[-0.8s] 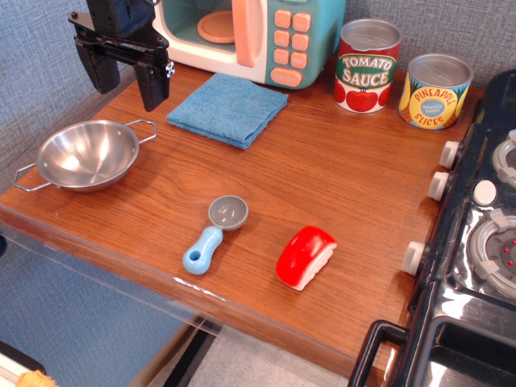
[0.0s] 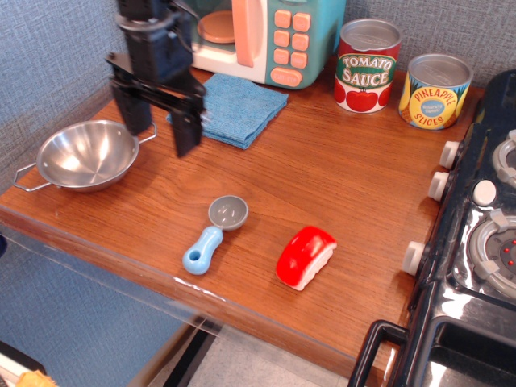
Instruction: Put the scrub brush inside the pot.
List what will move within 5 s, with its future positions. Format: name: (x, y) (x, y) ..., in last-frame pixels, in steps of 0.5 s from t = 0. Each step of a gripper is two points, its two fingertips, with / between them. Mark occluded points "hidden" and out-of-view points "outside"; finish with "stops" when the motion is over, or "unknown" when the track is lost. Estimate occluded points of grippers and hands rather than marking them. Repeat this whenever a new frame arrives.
red and white toy sushi: (306, 258) (306, 258) (306, 258) (306, 258) (293, 255) (247, 189) (148, 128) (71, 113) (62, 119) (74, 139) (91, 157)
black robot gripper: (139, 131)/(187, 152) (205, 194)/(256, 230) (250, 235)/(305, 277) (264, 248)/(323, 282) (265, 261)/(311, 282) (227, 198)/(266, 214) (130, 139)/(169, 152) (54, 125)/(92, 134) (45, 131)/(83, 140) (40, 139)/(83, 148) (47, 142)/(95, 153)

